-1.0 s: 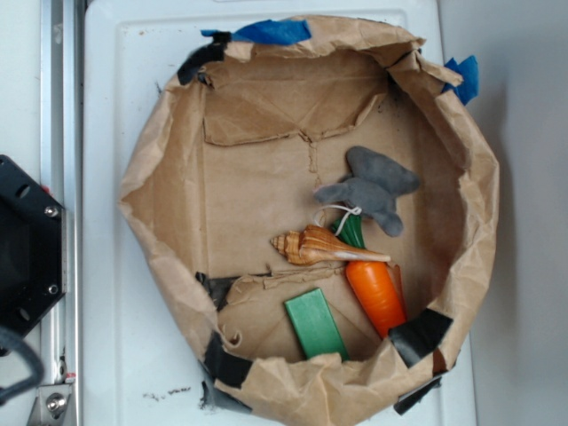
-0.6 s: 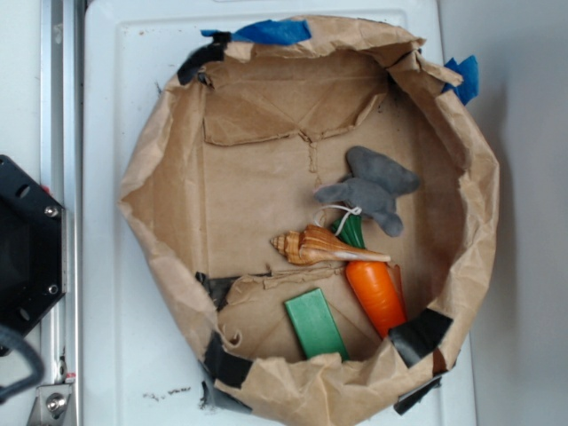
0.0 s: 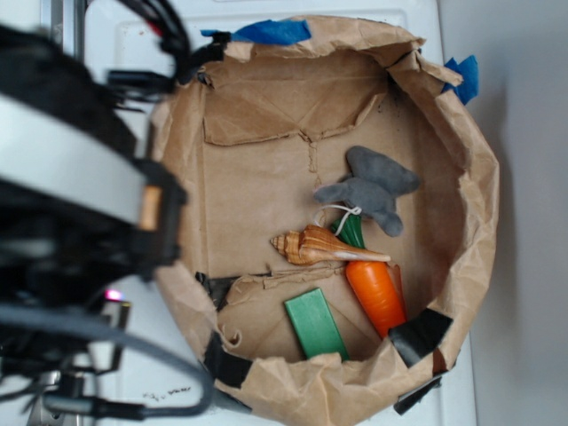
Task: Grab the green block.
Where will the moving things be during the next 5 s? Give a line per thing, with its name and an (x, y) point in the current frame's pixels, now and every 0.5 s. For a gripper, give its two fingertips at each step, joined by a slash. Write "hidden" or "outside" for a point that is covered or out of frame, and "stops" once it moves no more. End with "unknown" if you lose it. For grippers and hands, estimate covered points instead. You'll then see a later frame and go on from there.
green block: (317, 328) (317, 328) (317, 328) (317, 328) (317, 328) (319, 332) (319, 335) (319, 336) (319, 336) (321, 339) (324, 342)
orange toy carrot: (374, 287) (374, 287) (374, 287) (374, 287) (374, 287) (375, 287) (375, 288) (373, 291) (371, 294) (376, 292) (387, 290)
brown spiral seashell: (319, 247) (319, 247) (319, 247) (319, 247) (319, 247) hidden hidden hidden hidden hidden (300, 234)
black robot gripper: (58, 235)/(53, 306) (229, 194)/(208, 256) (289, 199)/(264, 252) (315, 219)/(284, 268) (319, 249)/(282, 296) (323, 253)/(286, 301) (325, 256)/(287, 303) (325, 256)/(284, 303) (324, 256)/(282, 303) (325, 258)/(281, 302) (335, 256)/(292, 300)

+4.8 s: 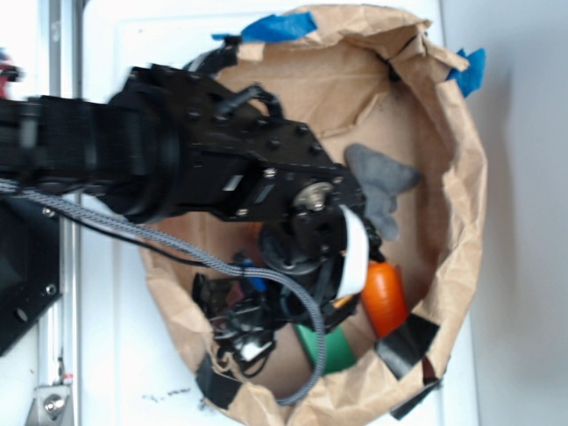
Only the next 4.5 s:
green block: (323, 339) (326, 345) (328, 348) (330, 350) (332, 353) hidden hidden hidden (264, 241) (250, 209)
orange toy carrot: (382, 290) (392, 290) (395, 293) (398, 297) (401, 300) (407, 291) (413, 284) (419, 282) stops
black robot gripper: (332, 254)/(289, 298) (340, 261)/(296, 303) (344, 273)/(300, 313) (348, 286)/(303, 322) (352, 298)/(307, 332) (346, 317)/(303, 350) (340, 327)/(299, 359) (327, 318)/(301, 348) (288, 253)/(273, 289) (248, 188)/(252, 231)

